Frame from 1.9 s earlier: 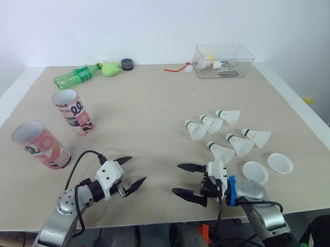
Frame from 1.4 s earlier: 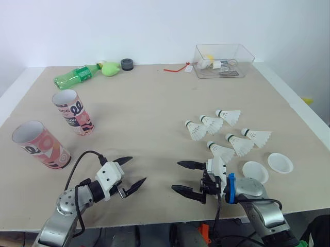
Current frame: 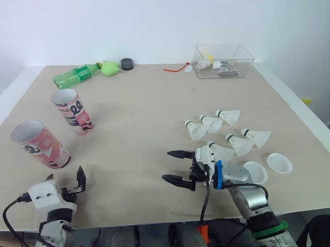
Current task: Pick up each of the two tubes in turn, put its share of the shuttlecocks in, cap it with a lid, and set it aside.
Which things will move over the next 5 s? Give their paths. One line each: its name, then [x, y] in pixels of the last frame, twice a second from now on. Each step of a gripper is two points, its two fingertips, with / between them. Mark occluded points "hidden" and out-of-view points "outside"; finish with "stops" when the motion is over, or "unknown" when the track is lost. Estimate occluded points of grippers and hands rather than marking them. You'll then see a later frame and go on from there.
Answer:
pink and orange patterned tube: [43, 146] [46, 143] [45, 142] [45, 141] [45, 140] [84, 143] [122, 146] [143, 148] [157, 148] [160, 145] [161, 144]
left gripper: [53, 173]/[80, 166] [49, 163]/[76, 158] [44, 158]/[71, 154] [45, 150]/[72, 148] [47, 146]/[72, 146] [85, 148]/[99, 156] [122, 150]/[126, 166] [140, 151]/[140, 169] [151, 152]/[149, 169] [154, 149]/[153, 166] [155, 149]/[155, 166]
right gripper: [167, 153]/[161, 177] [167, 153]/[161, 177] [169, 154]/[163, 177] [170, 154]/[163, 177] [171, 153]/[164, 176] [173, 153]/[166, 175] [175, 152]/[167, 174] [178, 152]/[169, 173] [184, 151]/[173, 171] [205, 149]/[190, 165] [214, 151]/[197, 162]

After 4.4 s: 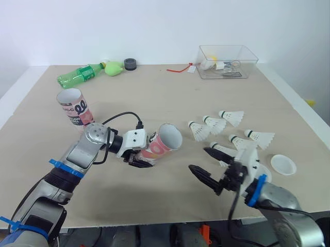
white shuttlecock: [221, 152] [221, 152] [221, 152] [218, 151] [212, 149] [215, 117] [191, 113] hidden hidden hidden hidden
right gripper: [203, 148]/[189, 166] [212, 151]/[196, 163] [221, 153]/[202, 160] [221, 154]/[207, 158] [216, 155]/[209, 156] [221, 125]/[216, 127] [200, 117]/[195, 122] [196, 120]/[188, 127] [199, 125]/[186, 132] [201, 129]/[185, 137] [195, 127]/[182, 133]

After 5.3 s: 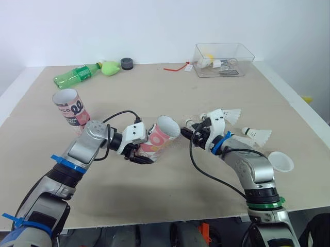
pink and orange patterned tube: [158, 139] [158, 139] [158, 139] [158, 138] [157, 138] [156, 138] [141, 136] [138, 136] [138, 136] [143, 136] [152, 137]
white shuttlecock: [196, 129] [189, 122] [185, 123] [185, 124] [184, 124] [183, 124] [182, 125] [182, 124] [182, 124] [185, 121] [189, 116]
left gripper: [153, 145]/[154, 162] [153, 145]/[154, 162] [153, 144]/[154, 162] [152, 144]/[154, 161] [152, 144]/[154, 161] [151, 144]/[153, 161] [137, 142]/[141, 159] [134, 141]/[138, 158] [134, 141]/[138, 158] [139, 141]/[143, 158] [149, 142]/[151, 160]
right gripper: [190, 126]/[179, 129] [190, 126]/[185, 127] [191, 125]/[186, 126] [191, 124]/[186, 125] [188, 120]/[182, 124] [192, 123]/[185, 127] [189, 123]/[180, 127] [185, 122]/[176, 126] [180, 123]/[174, 125] [182, 122]/[178, 123] [189, 119]/[185, 122]

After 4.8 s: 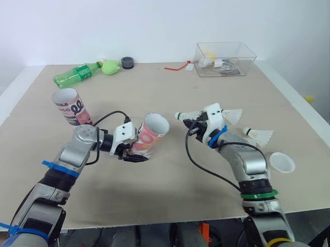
pink and orange patterned tube: [149, 137] [158, 138] [166, 138] [165, 132] [167, 131] stops
white shuttlecock: [189, 117] [188, 116] [188, 114] [187, 120] [177, 123] stops
white shuttlecock: [240, 144] [240, 144] [240, 144] [240, 144] [240, 144] [240, 144] [240, 144] [240, 143] [241, 140] [237, 138] [209, 112]
left gripper: [145, 142]/[148, 159] [154, 143]/[155, 161] [162, 145]/[161, 162] [161, 138]/[161, 154] [162, 137]/[162, 153] stops
right gripper: [187, 120]/[183, 121] [192, 118]/[187, 123] [198, 117]/[192, 125] [194, 120]/[192, 132] [182, 108]/[189, 135] [216, 123]/[212, 140] [246, 140]/[231, 146] [246, 144]/[233, 148] [242, 143]/[234, 144] [235, 141]/[230, 142] [213, 115]/[207, 121]

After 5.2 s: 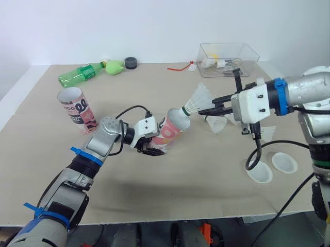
pink and orange patterned tube: [170, 131] [170, 131] [170, 131] [169, 131] [169, 132] [169, 132] [169, 131] [171, 132] [175, 137] [177, 139] [177, 139]
white shuttlecock: [197, 102] [187, 112] [177, 122] hidden hidden hidden hidden [172, 123] [176, 128] [178, 130] [178, 130]
left gripper: [165, 137]/[165, 153] [165, 137]/[165, 153] [165, 137]/[165, 153] [165, 137]/[165, 153] [165, 136]/[164, 153] [165, 137]/[166, 153] [167, 137]/[171, 152] [169, 139]/[176, 153] [174, 142]/[182, 156] [176, 144]/[186, 158] [177, 144]/[186, 159]
right gripper: [205, 104]/[198, 113] [196, 112]/[190, 121] [178, 101]/[189, 132] [175, 110]/[183, 130] [172, 118]/[176, 128] [178, 117]/[179, 120] [197, 100]/[196, 103] [209, 99]/[206, 103] [211, 121]/[203, 129] [217, 135]/[206, 148] [235, 142]/[234, 165]

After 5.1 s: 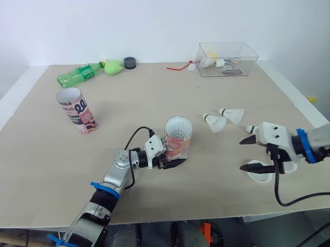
pink and orange patterned tube: [177, 139] [177, 139] [178, 141] [179, 143] [179, 142] [178, 138] [178, 133] [178, 132] stops
white shuttlecock: [178, 130] [178, 130] [179, 132] [180, 134] [180, 132] [179, 128] [179, 123] hidden hidden hidden hidden
white round plastic lid: [259, 171] [259, 171] [259, 171] [258, 168] [250, 154] [232, 125] [206, 108] [192, 110] [182, 117] [177, 116] [177, 116]
left gripper: [177, 144]/[186, 159] [177, 144]/[186, 159] [177, 146]/[187, 161] [178, 148]/[188, 163] [178, 147]/[187, 161] [178, 142]/[186, 157] [177, 137]/[185, 152] [176, 136]/[184, 150] stops
right gripper: [239, 144]/[240, 168] [249, 144]/[257, 167] [246, 149]/[253, 166] [248, 154]/[251, 161] [241, 144]/[243, 148] [223, 115]/[225, 118] [197, 98]/[199, 101] [181, 102]/[183, 105] [169, 111]/[171, 114] [163, 111]/[166, 113] [164, 111]/[166, 114]

